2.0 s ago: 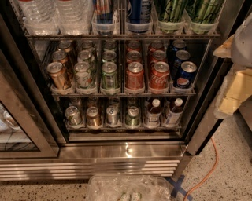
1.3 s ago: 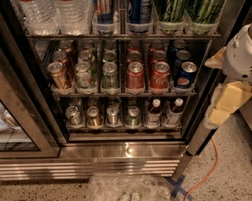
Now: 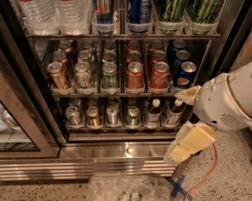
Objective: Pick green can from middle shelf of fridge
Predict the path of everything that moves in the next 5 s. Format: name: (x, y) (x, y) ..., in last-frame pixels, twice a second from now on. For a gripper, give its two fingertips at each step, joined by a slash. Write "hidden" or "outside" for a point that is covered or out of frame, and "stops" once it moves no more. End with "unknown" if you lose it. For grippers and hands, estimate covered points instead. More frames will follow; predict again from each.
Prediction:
robot gripper: (167, 162)/(176, 95) (141, 160)/(153, 98) (107, 154)/(130, 102) (94, 155)/(124, 107) (80, 157)/(119, 112) (71, 157)/(112, 116) (61, 156)/(107, 124) (60, 141)/(109, 121) (52, 136)/(104, 117) (53, 131)/(104, 114) (53, 122)/(106, 108)

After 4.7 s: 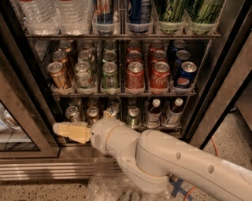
robot gripper: (54, 128)/(106, 111) (52, 120)/(106, 106) (51, 114)/(106, 102) (50, 110)/(106, 99) (52, 108)/(108, 97) (58, 106)/(114, 97) (65, 103)/(114, 97) (76, 99)/(109, 96) (87, 95)/(108, 93) (91, 91)/(111, 90) (92, 88)/(115, 86)

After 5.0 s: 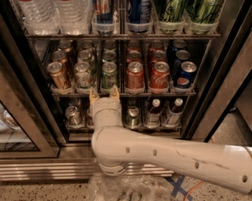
robot gripper: (92, 88)/(115, 86) (93, 86)/(116, 84) (93, 84)/(118, 82) (94, 83)/(120, 81) (95, 82)/(121, 80) (95, 81)/(122, 79) (96, 80)/(123, 79) (97, 77)/(121, 77) (99, 77)/(120, 77) stops

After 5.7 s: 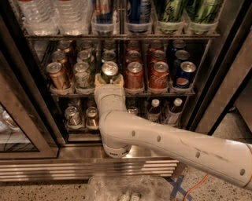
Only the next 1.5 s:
green can: (109, 73) (121, 75) (132, 76) (139, 77)
second green can: (109, 64) (109, 69) (109, 73) (109, 76)
third green can: (110, 52) (110, 56) (110, 60) (109, 63)
robot gripper: (98, 74)/(121, 75) (108, 77)/(131, 78) (118, 79)/(141, 80) (124, 80)/(147, 82)

